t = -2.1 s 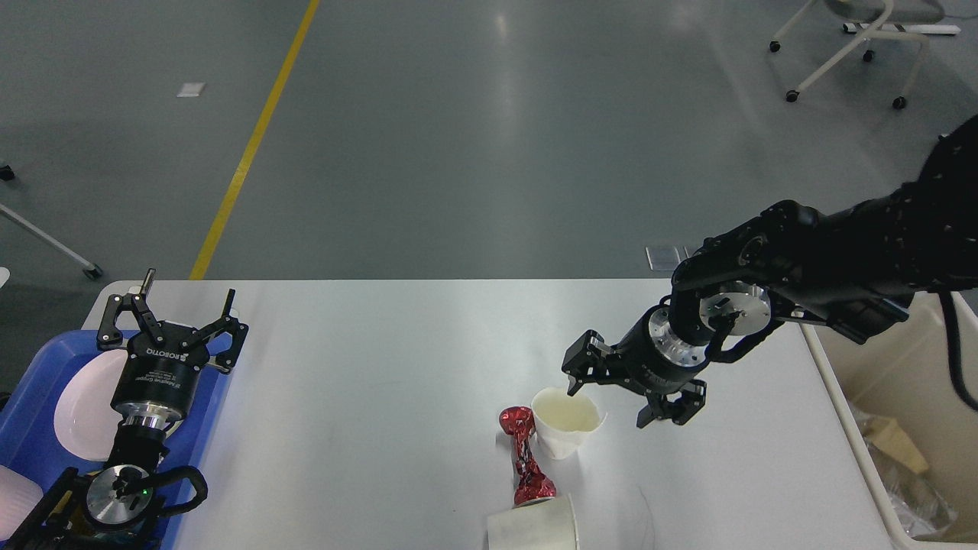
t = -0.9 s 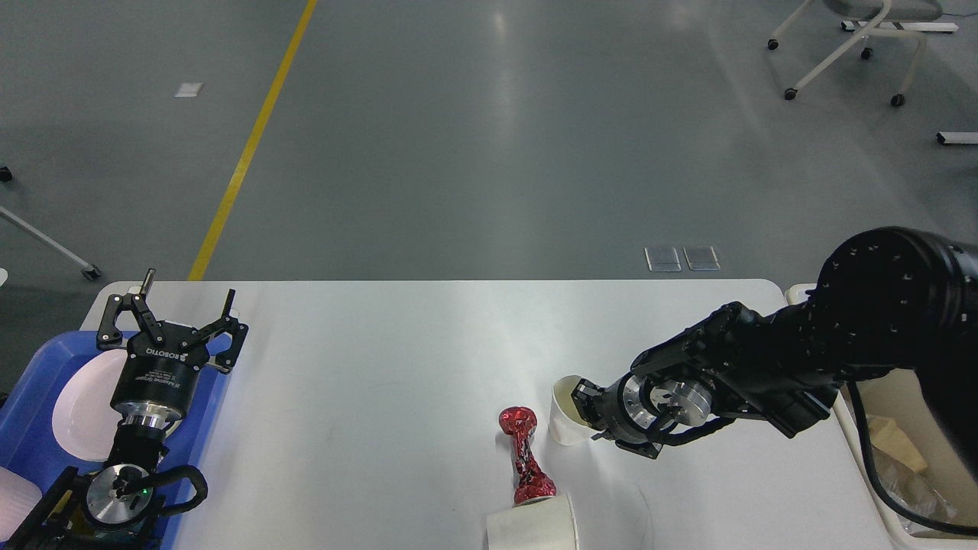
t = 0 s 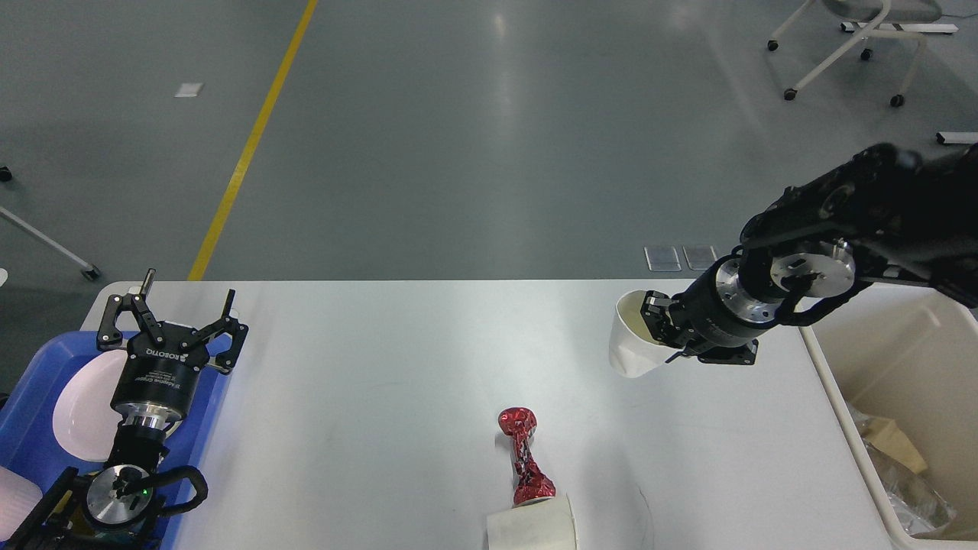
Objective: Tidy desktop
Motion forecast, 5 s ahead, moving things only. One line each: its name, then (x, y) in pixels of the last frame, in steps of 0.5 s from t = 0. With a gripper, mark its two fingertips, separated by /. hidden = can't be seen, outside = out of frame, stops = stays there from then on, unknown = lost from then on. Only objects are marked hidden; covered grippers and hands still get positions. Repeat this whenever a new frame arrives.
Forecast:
white paper cup: (642, 333) (749, 303) (845, 273) (963, 299) (944, 410) (910, 441) (885, 471) stops
right gripper: (649, 324)/(666, 361) (769, 288)/(792, 329) (871, 261)/(877, 306) outside (932, 402)/(941, 434) (902, 433)/(911, 465) (908, 420)/(914, 516) (903, 361)/(971, 453) (825, 311)/(918, 320) (751, 276)/(859, 280) (712, 282)/(823, 288)

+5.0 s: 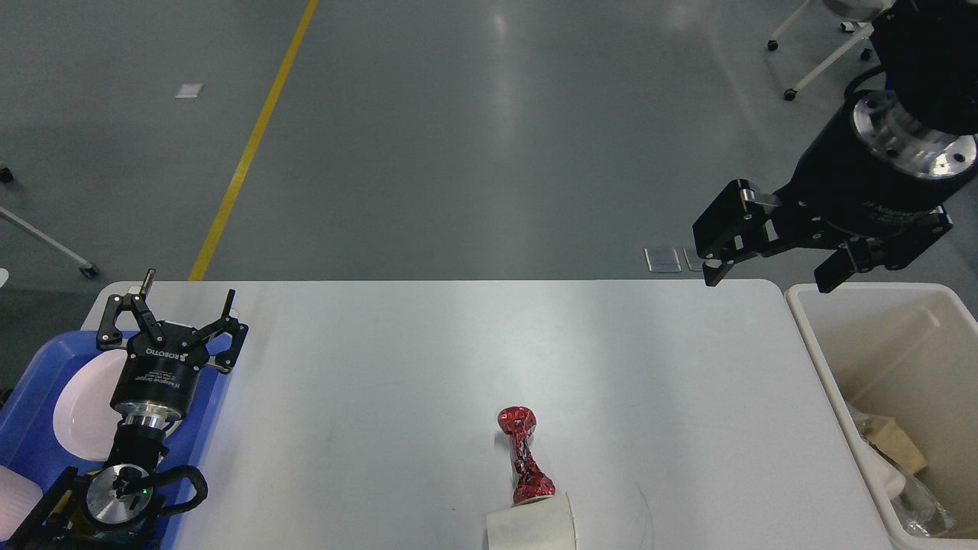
crushed red can: (526, 455) (526, 455) (526, 455) (526, 455) (526, 455) (531, 458) (537, 460) (543, 457) (566, 433) (654, 384) (778, 321)
right gripper: (711, 283)/(822, 289) (673, 292)/(775, 296) (620, 311)/(713, 316) (551, 387)/(643, 402) (495, 452)/(585, 479) (503, 460)/(570, 479) (512, 468)/(555, 477) (519, 463)/(552, 471) (542, 436)/(577, 445) (630, 388)/(667, 394) (754, 330)/(793, 334)

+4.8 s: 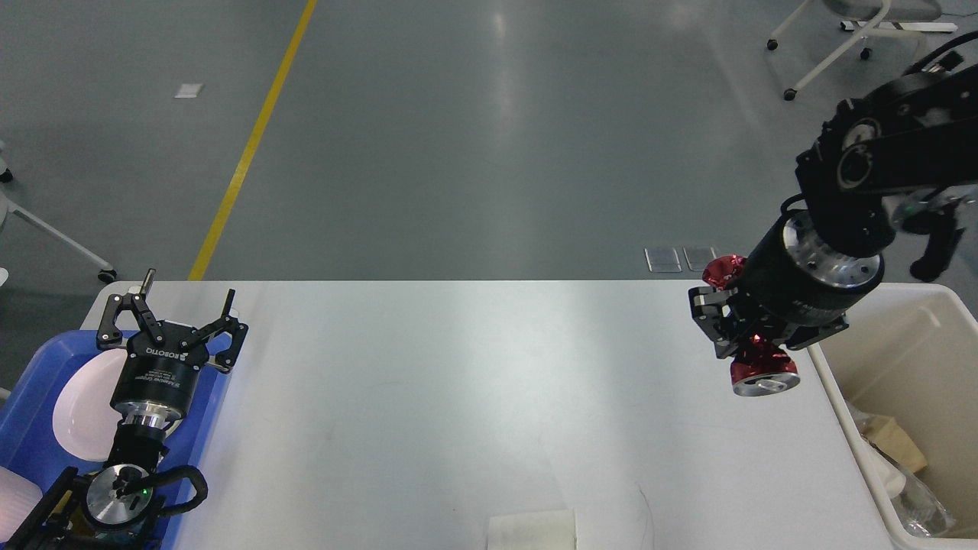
crushed red can: (747, 327) (844, 309) (969, 367) (960, 427) (943, 447) (941, 444) (897, 438) (877, 437) stops
right gripper: (724, 336)/(763, 339) (818, 318)/(857, 322) (959, 348)/(975, 359) (938, 412)/(958, 440) (915, 439)/(933, 469) (913, 437)/(930, 466) (892, 419)/(903, 491) (883, 382)/(919, 473) (845, 311)/(922, 345) (754, 290)/(849, 292) (713, 312)/(816, 309)

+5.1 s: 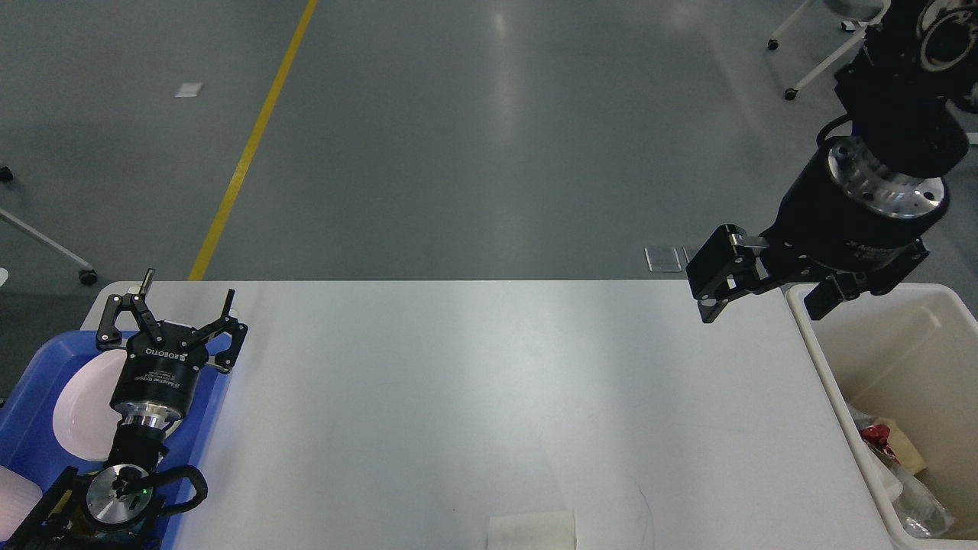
white paper cup: (532, 533) (532, 533) (532, 533) (532, 533) (533, 533) (540, 527) (543, 514) (545, 501) (590, 440) (714, 333) (787, 339)
right gripper: (707, 319)/(813, 316) (676, 322)/(780, 314) (518, 410)/(583, 383) (479, 535)/(531, 499) (508, 548)/(538, 515) (533, 547)/(551, 508) (534, 543)/(555, 496) (535, 538)/(559, 484) (565, 456)/(610, 425) (684, 341)/(742, 322) (761, 339)/(815, 331)

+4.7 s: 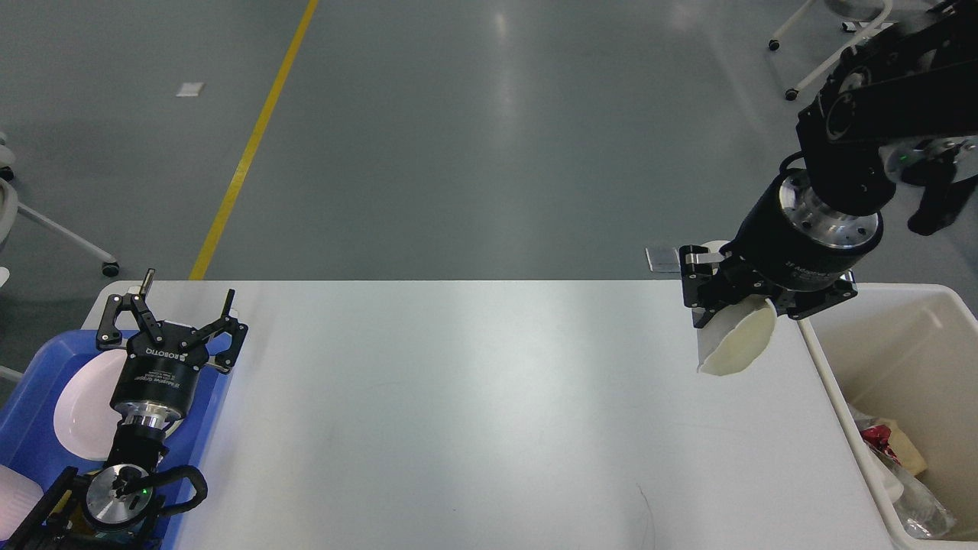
white paper cup: (732, 316) (820, 353) (909, 390) (949, 419) (940, 430) (928, 448) (905, 482) stops
right gripper: (700, 322)/(763, 306) (797, 349)/(847, 346) (895, 376)/(931, 386) (928, 404)/(961, 430) (904, 420)/(942, 458) (900, 416)/(934, 471) (908, 363)/(934, 422) (943, 242)/(967, 241) (871, 264)/(914, 207) (790, 285)/(847, 241) (730, 299)/(799, 266)

